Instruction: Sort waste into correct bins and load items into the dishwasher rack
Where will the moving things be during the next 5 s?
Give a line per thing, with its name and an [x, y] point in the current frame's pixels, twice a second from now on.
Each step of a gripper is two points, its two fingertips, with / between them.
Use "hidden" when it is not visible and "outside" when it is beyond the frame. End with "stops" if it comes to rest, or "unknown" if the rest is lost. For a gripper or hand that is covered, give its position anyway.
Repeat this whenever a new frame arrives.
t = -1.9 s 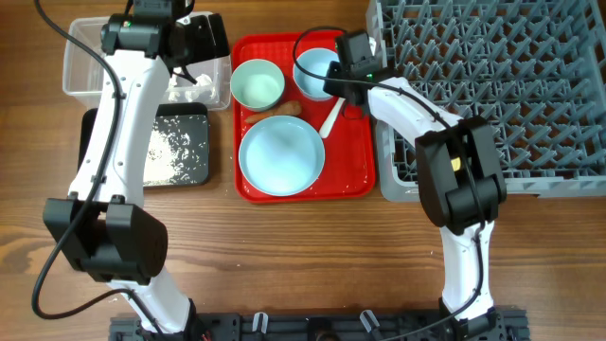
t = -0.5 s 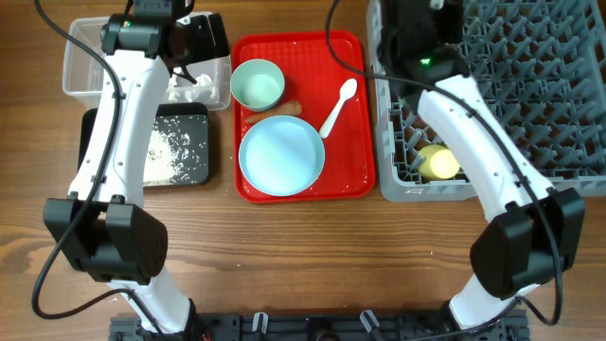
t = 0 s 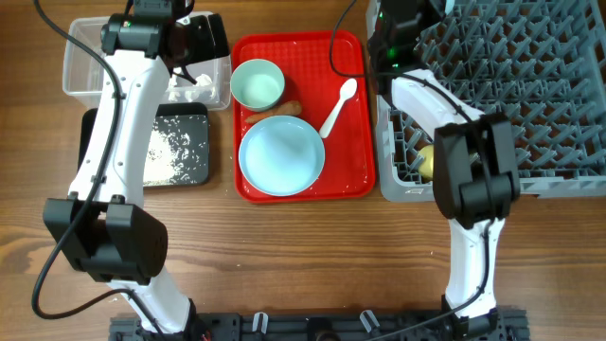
light blue bowl: [436, 2] [435, 21] [426, 26] [410, 34] [398, 42] [395, 40] [395, 41] [395, 41] hidden [395, 41] [395, 41]
mint green bowl: [258, 84] [258, 84] [258, 84] [258, 84] [258, 84] [258, 84] [258, 84] [271, 82] [356, 32] [446, 56] [447, 68]
robot's right gripper: outside outside [432, 7]/[432, 7] [398, 18]/outside outside [271, 48]/[311, 52] [277, 88]/[297, 93] [298, 89]/[298, 89] [422, 41]/[422, 41] [452, 51]/[452, 51] [453, 54]/[454, 54]

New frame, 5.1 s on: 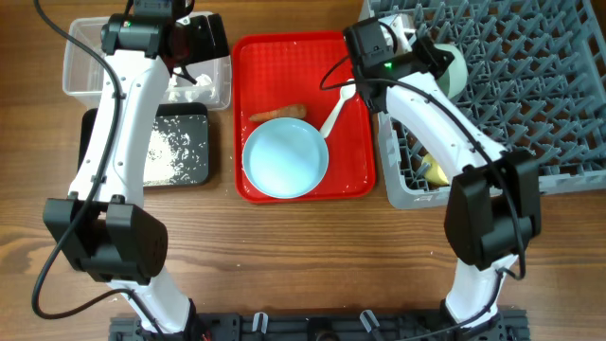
mint green bowl: [446, 71] [430, 75] [421, 86] [412, 98] [410, 100] [409, 100] [409, 101] stops
light blue plate: [285, 158] [285, 158] [285, 158] [285, 158] [287, 159] [290, 160] [336, 110] [437, 9] [451, 23] [452, 37] [454, 38]
robot's right gripper: [451, 56]/[451, 56] [424, 62]/[427, 58] [394, 81]/[423, 50] [296, 103]/[337, 99] [314, 160]/[337, 157] [326, 157]/[327, 157] [356, 109]/[356, 109] outside [457, 6]/outside [367, 17]/[421, 8] [309, 56]/[350, 62]

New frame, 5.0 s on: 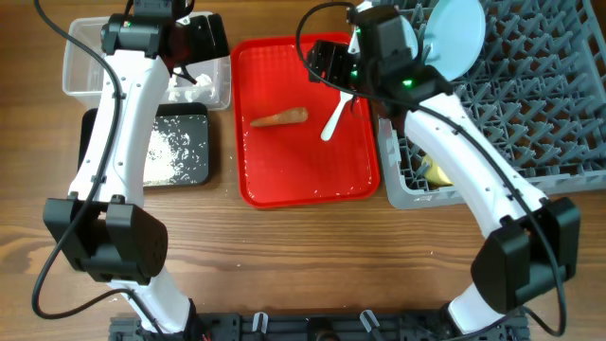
white plastic spoon: [339, 109] [339, 109] [339, 107] [339, 106] [339, 104] [454, 126] stops
robot's left gripper: [170, 51]/[219, 40] [170, 51]/[219, 40] [170, 51]/[219, 40] [170, 51]/[219, 40] [170, 51]/[219, 40] [170, 51]/[219, 40] [170, 51]/[219, 40] [170, 51]/[219, 40] [244, 81]/[281, 58] [281, 123]/[296, 94] [283, 129]/[286, 123]
robot's right gripper: [309, 56]/[350, 62] [329, 91]/[353, 99] [338, 101]/[351, 105] [343, 99]/[344, 99] [368, 71]/[369, 71] [497, 110]/[498, 111] [454, 60]/[492, 90] [421, 57]/[468, 64] [427, 65]/[475, 73] [427, 73]/[475, 82] [428, 75]/[476, 84]

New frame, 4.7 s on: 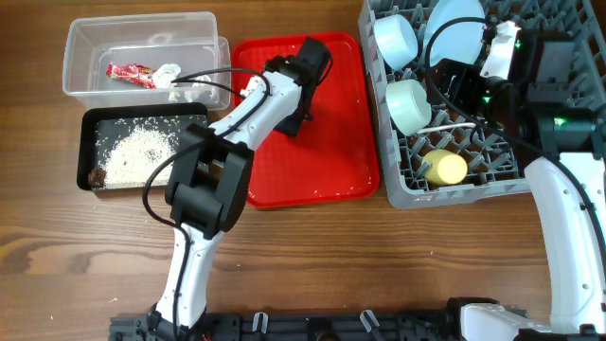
carrot: hidden [258, 110] [213, 122] [165, 136] stops
robot's left gripper: [284, 128]/[294, 105] [278, 125]/[281, 118] [159, 102]/[162, 89] [152, 157]/[153, 143] [117, 135]/[135, 87] [114, 133]/[133, 85] [114, 133]/[134, 86] [114, 133]/[134, 86] [114, 134]/[134, 86] [125, 88]/[157, 48] [145, 162]/[193, 153]
robot's right gripper: [428, 74]/[476, 84] [428, 74]/[476, 84] [430, 74]/[479, 84] [430, 74]/[479, 84] [443, 71]/[498, 76] [476, 137]/[545, 133] [470, 141]/[534, 141] [434, 170]/[486, 166] [432, 174]/[482, 170] stops

